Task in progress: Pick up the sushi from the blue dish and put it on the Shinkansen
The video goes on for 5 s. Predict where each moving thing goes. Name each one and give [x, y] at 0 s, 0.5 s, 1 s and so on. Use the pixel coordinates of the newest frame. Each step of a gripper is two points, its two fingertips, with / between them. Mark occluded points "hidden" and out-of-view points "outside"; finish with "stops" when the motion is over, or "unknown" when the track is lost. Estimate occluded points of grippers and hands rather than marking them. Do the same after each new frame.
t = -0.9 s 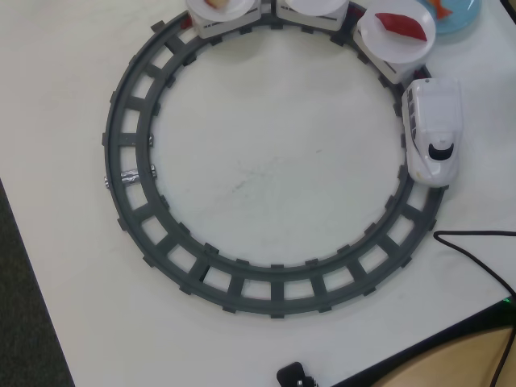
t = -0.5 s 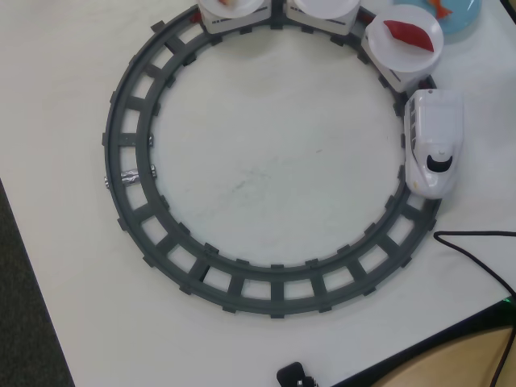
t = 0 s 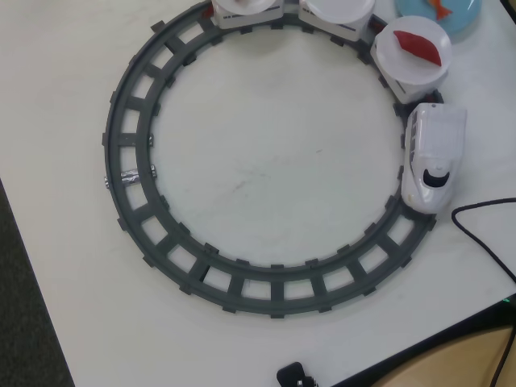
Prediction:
orange shrimp sushi: [435, 2] [435, 2] [448, 1] hidden hidden hidden hidden hidden [487, 91] [472, 96] [453, 101]
white toy Shinkansen locomotive: [434, 157] [431, 171] [427, 184] [422, 198] [415, 211] [407, 223] [396, 235] [385, 246] [372, 257] [359, 265] [345, 272]
red tuna sushi: [418, 48] [426, 60] [432, 74] [437, 88] [441, 102] [444, 117] [444, 133] [443, 149] [440, 164] [435, 179] [430, 193]
pink and white sushi: hidden hidden hidden hidden hidden hidden [326, 0] [334, 1] [347, 1] [361, 5] [374, 10]
train car with white plate: [411, 57] [419, 69] [426, 82] [432, 95] [436, 109] [439, 123] [439, 138] [438, 153] [436, 168] [431, 182] [426, 196]
train car with white plate: [337, 7] [351, 12] [363, 18] [375, 25] [387, 33] [397, 42] [407, 51] [415, 63] [423, 76] [428, 89] [433, 103]
train car with white plate: [248, 1] [261, 0] [275, 0] [289, 0] [303, 0] [317, 2] [331, 5] [344, 9] [357, 14] [369, 21] [381, 28]
white robot gripper: outside outside [456, 16]/[467, 1] [450, 15]/[461, 0] [443, 13]/[454, 0] [440, 13]/[451, 0] outside outside [465, 93]/[485, 76] [450, 97]/[472, 80] [432, 103]/[456, 86]

